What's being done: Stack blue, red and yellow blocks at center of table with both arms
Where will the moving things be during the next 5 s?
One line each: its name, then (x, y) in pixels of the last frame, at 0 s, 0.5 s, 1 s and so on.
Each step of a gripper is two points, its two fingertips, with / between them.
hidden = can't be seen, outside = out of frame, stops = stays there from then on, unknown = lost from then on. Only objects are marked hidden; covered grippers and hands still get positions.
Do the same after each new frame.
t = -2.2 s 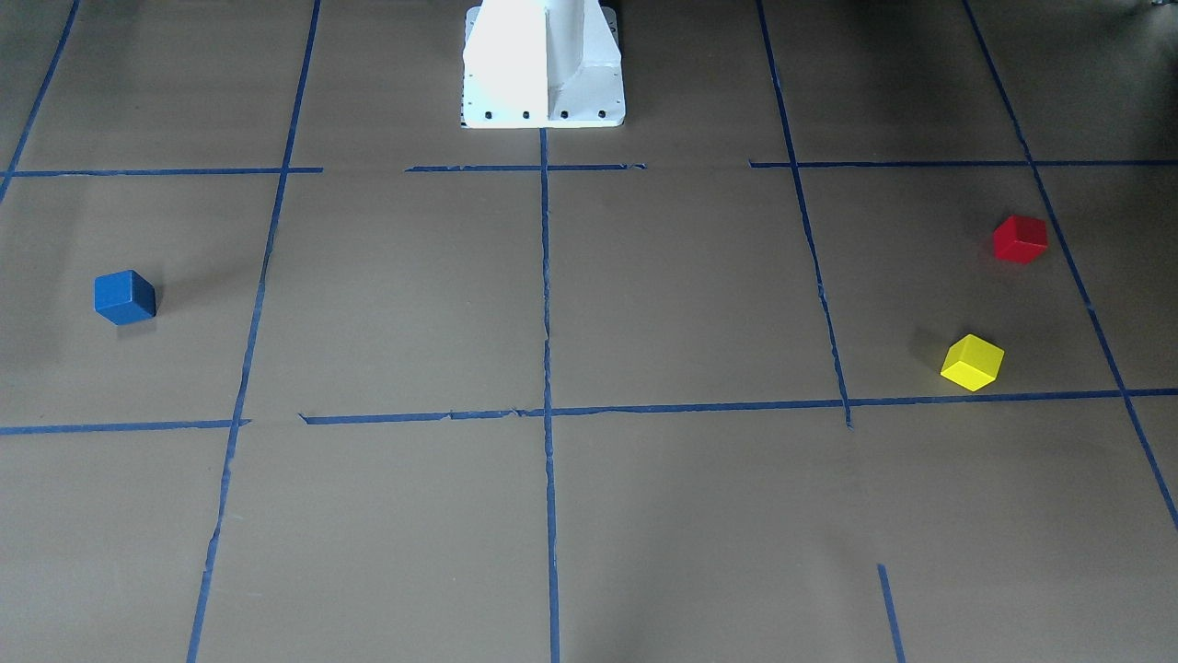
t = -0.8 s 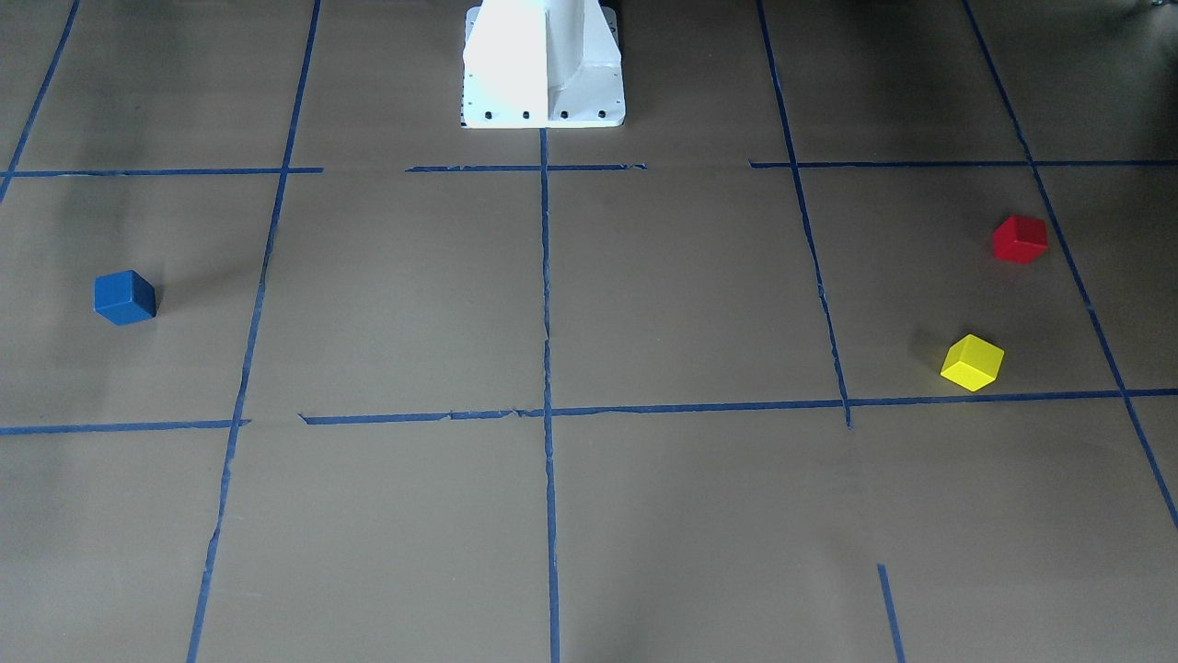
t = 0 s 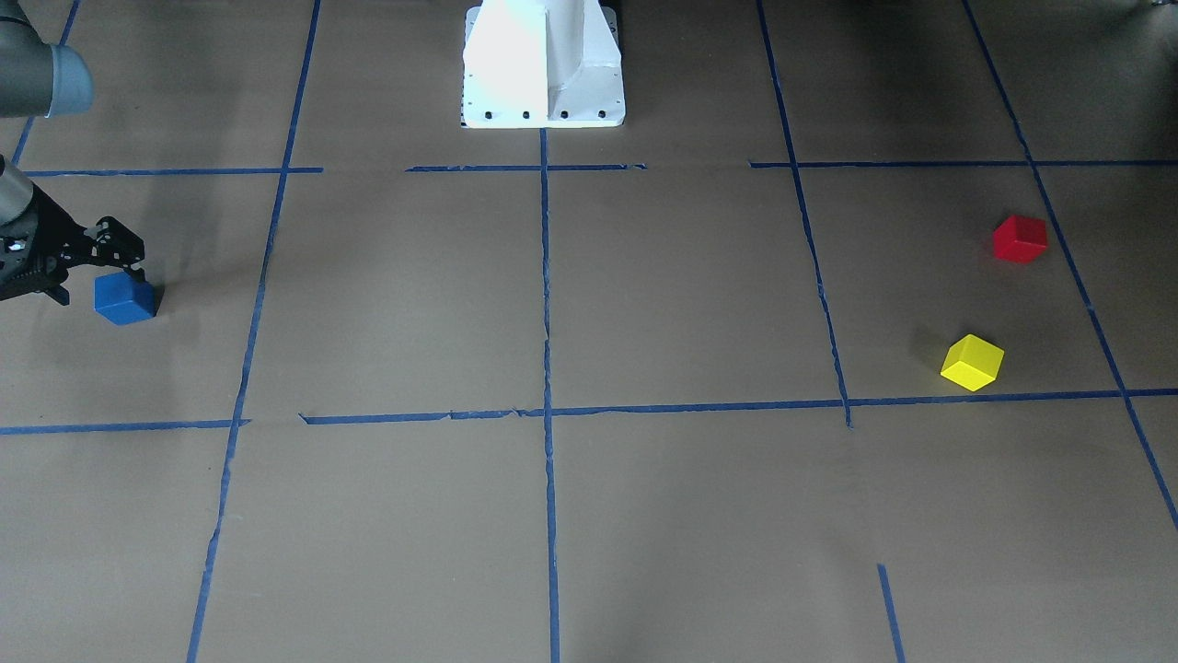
blue block: (125, 296) (133, 301) (140, 305) (197, 306) (358, 302) (518, 298) (535, 298) (548, 297) stops
robot's left gripper: outside outside outside outside outside outside outside outside outside outside/(1170, 163) outside/(1176, 189)
robot's right gripper: (148, 282)/(79, 302) (156, 286)/(90, 304) (152, 293)/(113, 303) (220, 305)/(182, 314) (405, 303)/(367, 307) (543, 295)/(505, 294) (564, 288)/(528, 287) (575, 295)/(538, 295) (594, 289)/(531, 290) (560, 311)/(489, 313) (371, 353)/(289, 365)

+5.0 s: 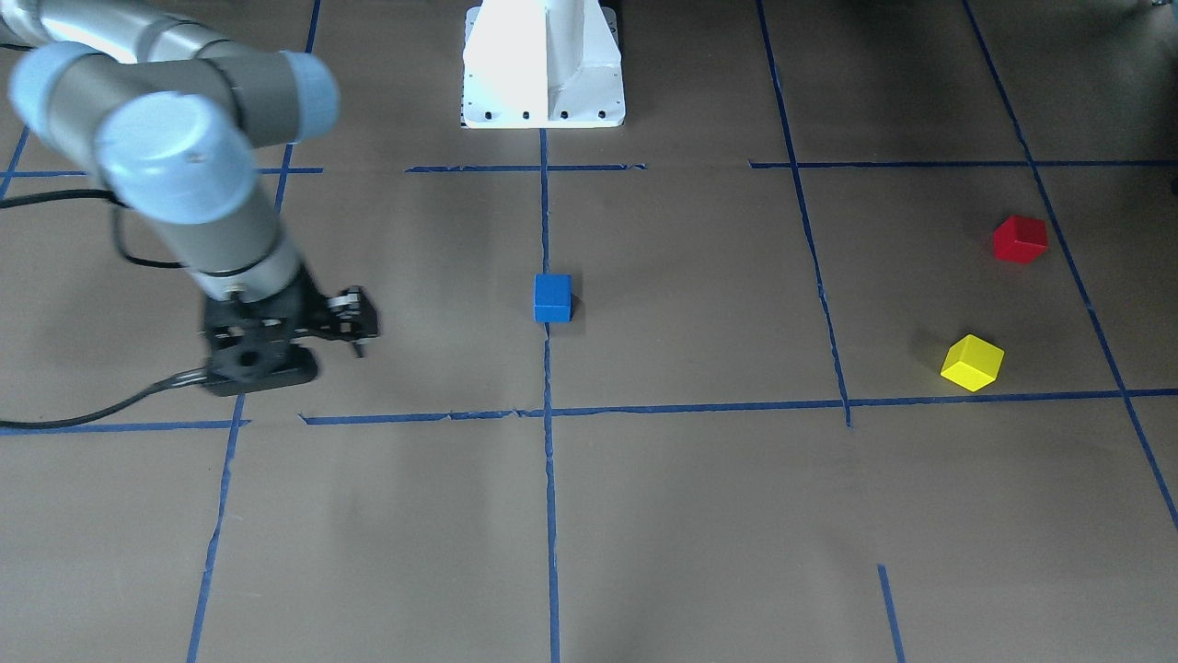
red block: (1020, 238) (1020, 238) (1020, 238) (1020, 238) (1020, 238) (1021, 238) (1024, 240) (1027, 241) (933, 247) (834, 253) (736, 259)
robot's left gripper: outside/(1176, 189) outside/(1173, 189) outside/(1134, 194) (1151, 220)/(1086, 204) (1088, 245)/(1030, 233) (1067, 249)/(1010, 237) (1055, 249)/(1002, 239) (1043, 252)/(1009, 246) (1022, 257)/(987, 249) (948, 274)/(912, 267) (761, 270)/(724, 267)
robot's right gripper: (356, 354)/(273, 367) (71, 322)/outside outside outside stops

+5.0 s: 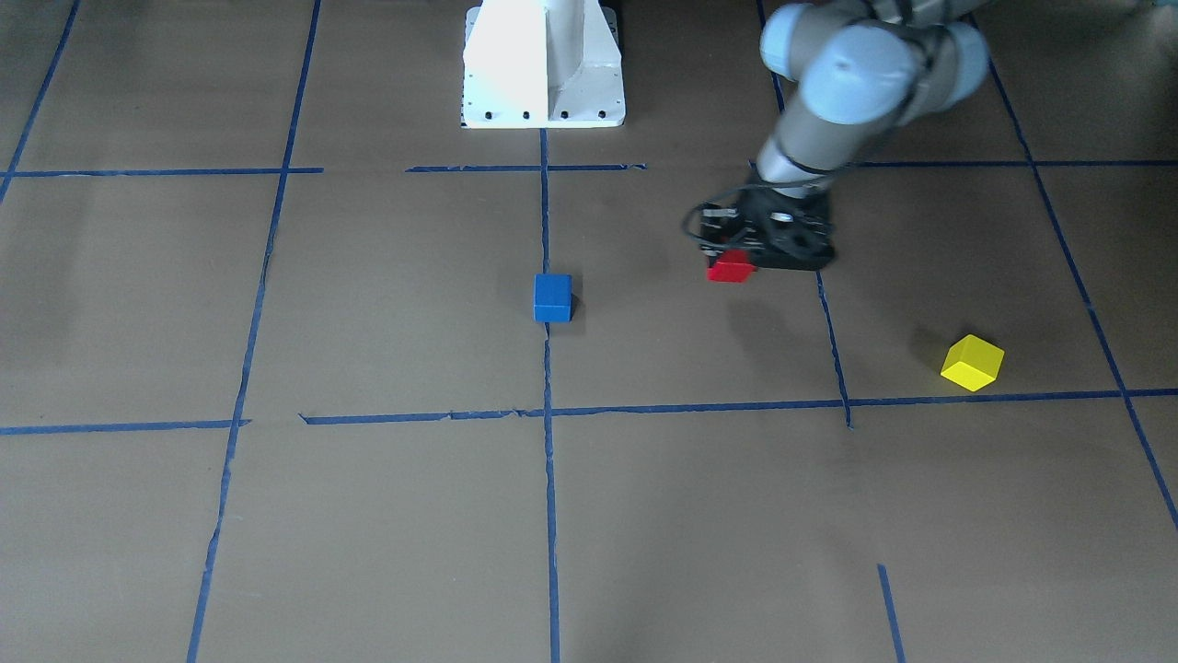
red block: (731, 260) (586, 245) (558, 261) (550, 269) stops
robot's left gripper: (752, 268)/(715, 266) (607, 253)/(567, 253) (567, 271)/(528, 271) (568, 280)/(529, 280) (571, 285)/(532, 286) (572, 287)/(533, 288) (573, 288)/(534, 289) (571, 288)/(533, 289) (570, 290)/(531, 291) (580, 288)/(523, 289) (580, 278)/(512, 278)

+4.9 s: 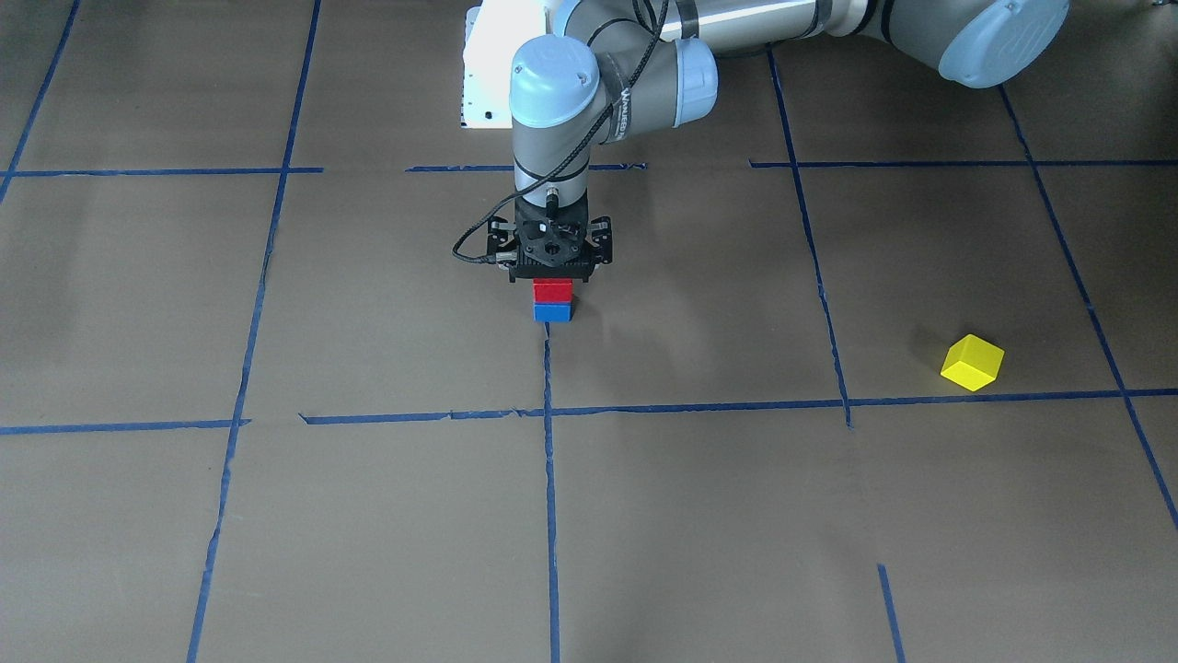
yellow block: (972, 361) (972, 361) (972, 361) (972, 361) (972, 361) (972, 361) (972, 361) (970, 361) (965, 360) (959, 359) (929, 351)
robot's left gripper: (581, 281)/(514, 281) (625, 273)/(557, 269) (809, 297)/(740, 282) (997, 337)/(926, 309) (1051, 382)/(983, 351) (1048, 379)/(982, 354) (1012, 369)/(950, 346) (993, 366)/(932, 343) (987, 366)/(926, 343) (972, 366)/(936, 353) (966, 366)/(930, 353)

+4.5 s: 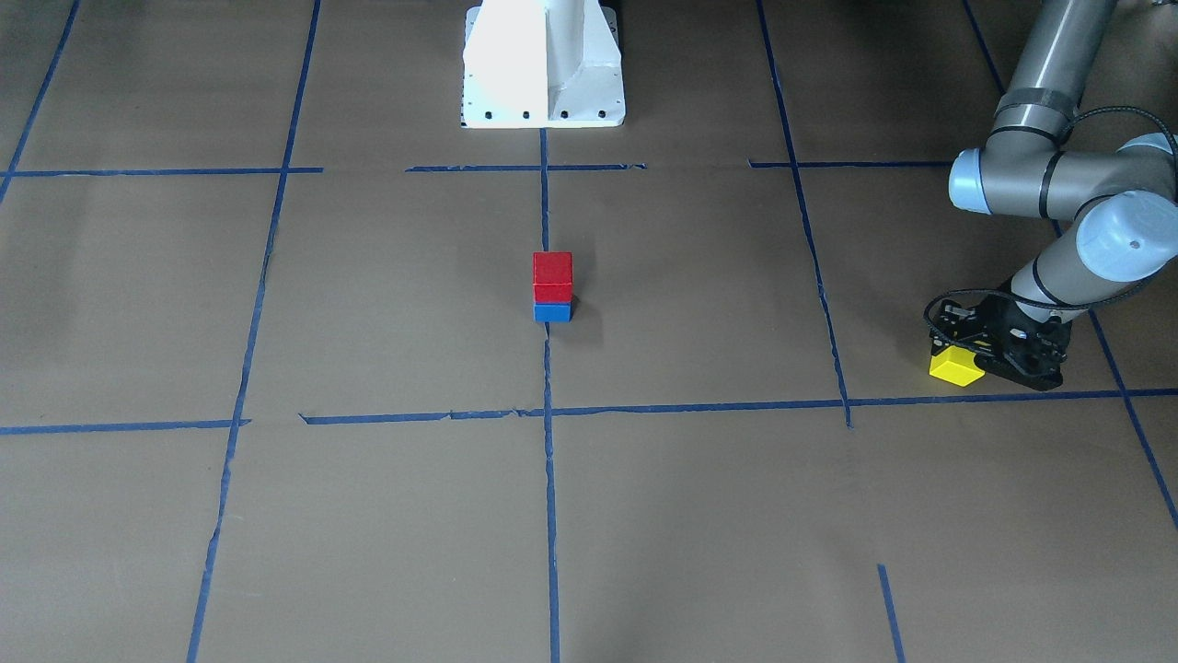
yellow block: (959, 359) (928, 351) (897, 343) (752, 311) (661, 281) (598, 251) (567, 246) (555, 248) stops
robot's left gripper: (972, 366)/(936, 353) (965, 366)/(929, 352) (913, 348)/(873, 339) (772, 318)/(732, 318) (656, 273)/(617, 275) (599, 247)/(559, 248) (574, 246)/(535, 247) (569, 253)/(529, 254) stops

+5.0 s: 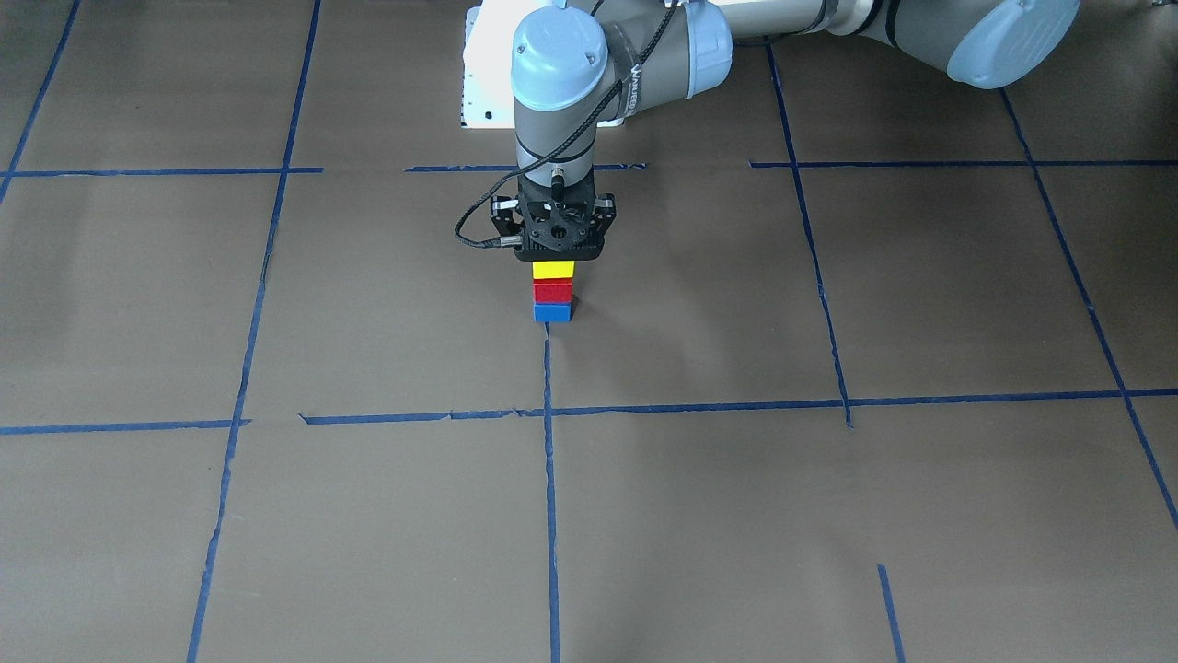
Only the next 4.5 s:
robot's left gripper: (571, 255)/(531, 256) (572, 258)/(531, 259) (573, 262)/(533, 263) (582, 260)/(524, 262) (588, 259)/(519, 261) (636, 247)/(563, 245) (796, 245)/(720, 231) (1030, 261)/(950, 240) outside outside

